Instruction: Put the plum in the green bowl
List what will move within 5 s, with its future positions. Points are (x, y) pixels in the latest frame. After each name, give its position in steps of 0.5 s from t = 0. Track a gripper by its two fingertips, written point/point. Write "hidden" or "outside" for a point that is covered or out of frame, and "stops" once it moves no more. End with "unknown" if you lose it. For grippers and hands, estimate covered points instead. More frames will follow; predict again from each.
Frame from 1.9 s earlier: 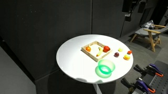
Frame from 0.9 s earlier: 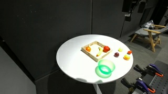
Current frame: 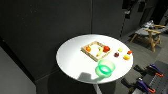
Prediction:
gripper: (141, 12)/(128, 18) (134, 14)/(123, 17) (133, 17)/(124, 18) (133, 19)/(126, 21) (133, 22)/(126, 24) (133, 22)/(126, 25) (133, 22)/(126, 25) (129, 23)/(122, 26) (128, 28)/(121, 29) (125, 31)/(119, 33) (124, 37)/(117, 39)

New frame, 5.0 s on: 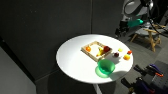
gripper: (124, 37)/(117, 39) (122, 38)/(117, 41) (122, 39)/(117, 41) (122, 39)/(117, 41) (121, 41)/(116, 44) (121, 44)/(116, 47) (120, 47)/(116, 51) (119, 49)/(116, 53) (120, 50)/(116, 54) stops

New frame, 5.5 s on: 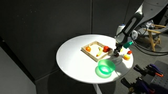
dark purple plum: (117, 55) (117, 54) (117, 53) (117, 50) (115, 47) (114, 46) (113, 46) (114, 48) (115, 49) stops
gripper: (119, 52)/(115, 56) (118, 53)/(116, 56) (118, 52)/(116, 54) (119, 49)/(117, 51) (117, 46)/(114, 48) (114, 45)/(113, 48) (114, 45)/(113, 48) (115, 47)/(114, 49) (115, 48)/(113, 51) stops

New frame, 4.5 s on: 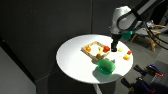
dark purple plum: (114, 50) (114, 50) (113, 50) (112, 51) (111, 53) (111, 55) (110, 57) (110, 58) (109, 60) (108, 64) (106, 68)
gripper: (115, 49)/(113, 51) (115, 49)/(113, 51) (115, 49)/(113, 52) (113, 50)/(111, 52) (111, 50)/(109, 54) (111, 53)/(110, 57) (110, 55)/(109, 59) (110, 56)/(109, 60) (109, 58)/(108, 62) (109, 58)/(108, 63) (109, 57)/(107, 63)

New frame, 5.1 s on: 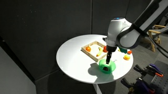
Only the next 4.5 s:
gripper: (109, 57)/(107, 63) (110, 56)/(108, 63) (113, 54)/(111, 60) (117, 51)/(113, 57) (121, 48)/(116, 53) (123, 45)/(118, 49) (125, 42)/(119, 45) (129, 40)/(124, 45) (131, 40)/(126, 44) (132, 39)/(127, 43)

